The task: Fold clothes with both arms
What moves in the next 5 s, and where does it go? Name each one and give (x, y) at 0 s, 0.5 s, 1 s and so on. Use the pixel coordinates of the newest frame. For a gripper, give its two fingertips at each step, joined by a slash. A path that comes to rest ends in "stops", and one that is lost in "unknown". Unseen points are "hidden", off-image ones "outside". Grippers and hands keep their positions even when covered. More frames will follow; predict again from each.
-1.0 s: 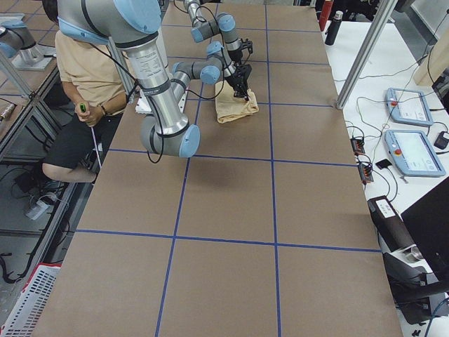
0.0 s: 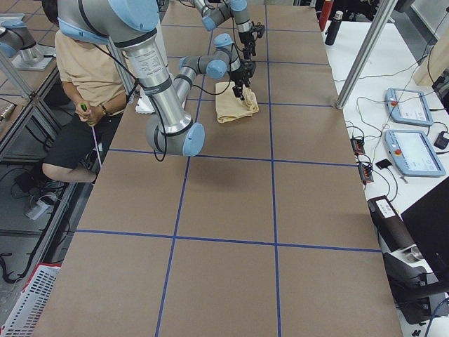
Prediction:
robot's left gripper: (254, 58)/(250, 65) (255, 55)/(250, 63) (255, 55)/(250, 63) (255, 56)/(250, 63) (255, 55)/(250, 63) (253, 42)/(249, 50) (258, 24)/(252, 32) (256, 15)/(251, 22) outside/(255, 1) outside outside
robot's right gripper: (247, 88)/(243, 100) (244, 95)/(240, 105) (252, 104)/(251, 108) (267, 108)/(267, 111) (271, 100)/(270, 110) (267, 104)/(267, 115) (259, 131)/(262, 145) (239, 179)/(244, 199) (214, 210)/(214, 234) (212, 214)/(211, 238) (212, 215)/(211, 239)

